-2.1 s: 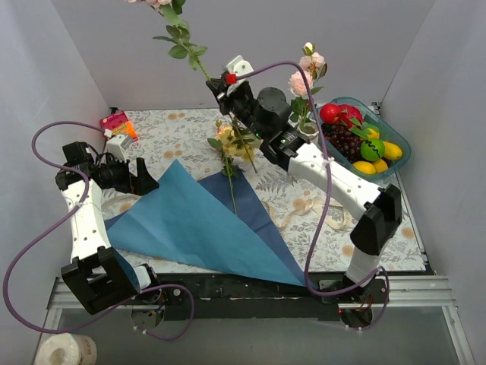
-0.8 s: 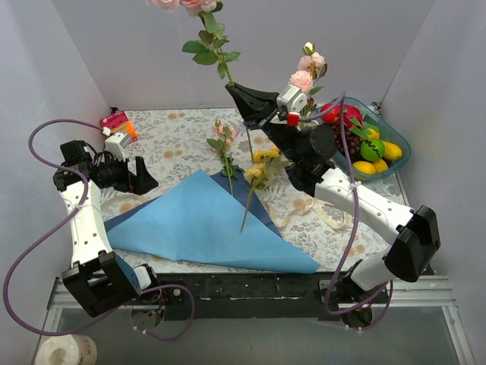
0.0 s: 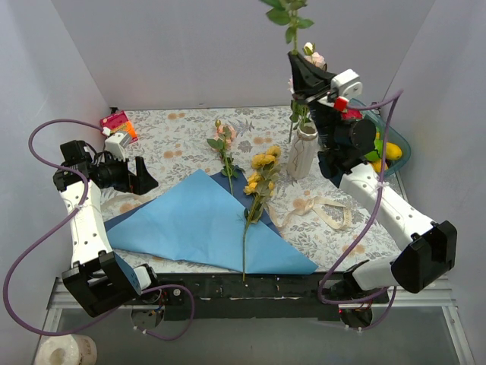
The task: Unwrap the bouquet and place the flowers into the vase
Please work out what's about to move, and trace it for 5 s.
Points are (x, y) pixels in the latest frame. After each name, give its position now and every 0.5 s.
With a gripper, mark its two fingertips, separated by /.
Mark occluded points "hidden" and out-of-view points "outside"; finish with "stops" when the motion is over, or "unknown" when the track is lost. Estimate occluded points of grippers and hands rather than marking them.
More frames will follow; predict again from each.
tall pink rose stem: (290, 42) (328, 42) (339, 42) (340, 45) (338, 51) (339, 58) stops
yellow flower stem: (259, 192) (259, 192) (259, 192) (259, 192) (259, 192) (259, 192) (259, 192) (259, 192) (259, 192) (257, 191) (252, 159)
robot's right gripper: (292, 51)/(292, 51) (326, 37)/(326, 37) (339, 34)/(339, 34) (337, 50)/(337, 50) (320, 71)/(341, 67) (321, 84)/(355, 76) (258, 167)/(280, 159) (251, 195)/(270, 194) (249, 202)/(264, 203) (251, 203)/(259, 203) (255, 194)/(255, 194)

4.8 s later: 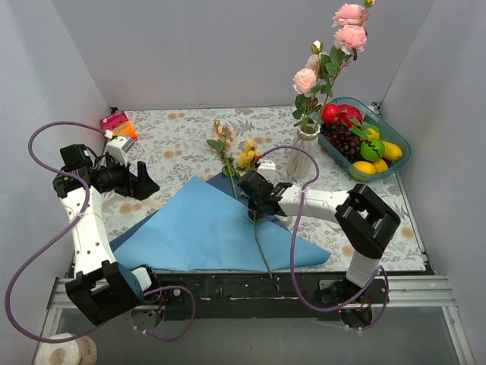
yellow flower stem: (253, 189) (252, 104) (265, 46) (308, 43) (352, 40) (345, 49) (342, 64) (341, 79) (340, 90) stops
robot's right gripper: (256, 201)/(256, 201) (240, 149)/(240, 149) (291, 48)/(291, 48) (332, 46)/(332, 46) (339, 60)/(339, 60) (330, 77)/(330, 77) (323, 87)/(323, 87) (308, 89)/(339, 85) (237, 144)/(258, 130) (215, 174)/(227, 163) (221, 184)/(232, 174)

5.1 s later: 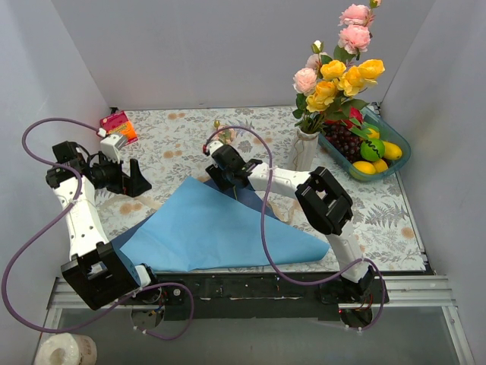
peach rose stem: (226, 151) (221, 155) (212, 116) (255, 42) (279, 49) (309, 49) (309, 53) (308, 58) (310, 68) (293, 94) (286, 96)
robot's right gripper: (221, 184)/(233, 174) (227, 179)/(236, 174) (223, 156)/(223, 156) (256, 50)/(256, 50) (288, 87)/(288, 87) (307, 79)/(307, 79) (303, 83)/(303, 83) (307, 88)/(307, 88) (306, 101)/(306, 101) (298, 109)/(327, 99) (299, 124)/(327, 116)

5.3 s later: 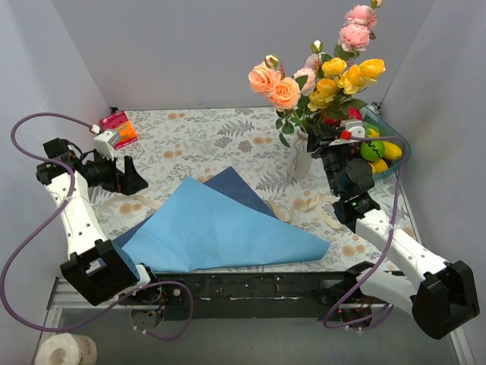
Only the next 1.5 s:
peach rose stem: (281, 97) (292, 95) (304, 93) (305, 94)
robot's right gripper: (310, 123)/(321, 122) (291, 135)/(291, 135) (301, 99)/(301, 99) (286, 139)/(291, 137)

